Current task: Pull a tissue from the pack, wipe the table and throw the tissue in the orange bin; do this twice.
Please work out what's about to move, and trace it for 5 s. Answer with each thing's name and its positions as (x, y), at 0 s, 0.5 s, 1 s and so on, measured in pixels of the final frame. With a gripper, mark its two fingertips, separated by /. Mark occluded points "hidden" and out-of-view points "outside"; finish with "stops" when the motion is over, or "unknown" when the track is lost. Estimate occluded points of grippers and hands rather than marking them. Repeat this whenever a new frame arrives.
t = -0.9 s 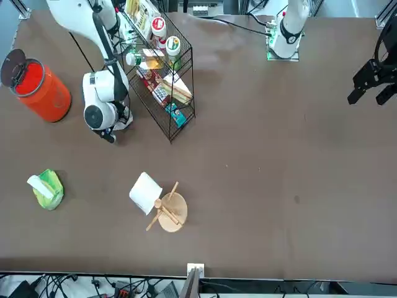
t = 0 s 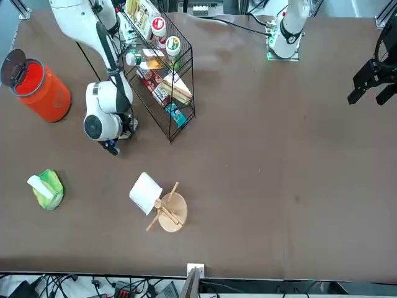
white tissue: (126, 128) (129, 133) (131, 134) (131, 130) (130, 130) (128, 131) (105, 122) (74, 109) (43, 96) (19, 77) (19, 73)
left gripper: (131, 127)/(129, 129) (134, 132)/(132, 134) (136, 135)/(133, 136) (135, 130)/(132, 132) (130, 129)/(127, 132) (125, 129)/(123, 131) (101, 118)/(99, 121) (71, 105)/(69, 107) (41, 92)/(39, 94) (14, 70)/(11, 72) (15, 70)/(13, 72)

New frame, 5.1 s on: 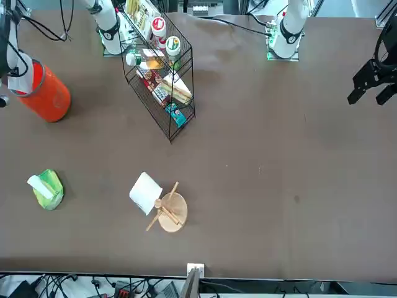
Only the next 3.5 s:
left gripper: (18, 71)/(16, 74) (25, 78)/(22, 80) (31, 79)/(16, 87) (27, 75)/(15, 87) (18, 74)/(12, 87) (7, 90)/(2, 94) (17, 98)/(2, 99) (29, 102)/(4, 101)

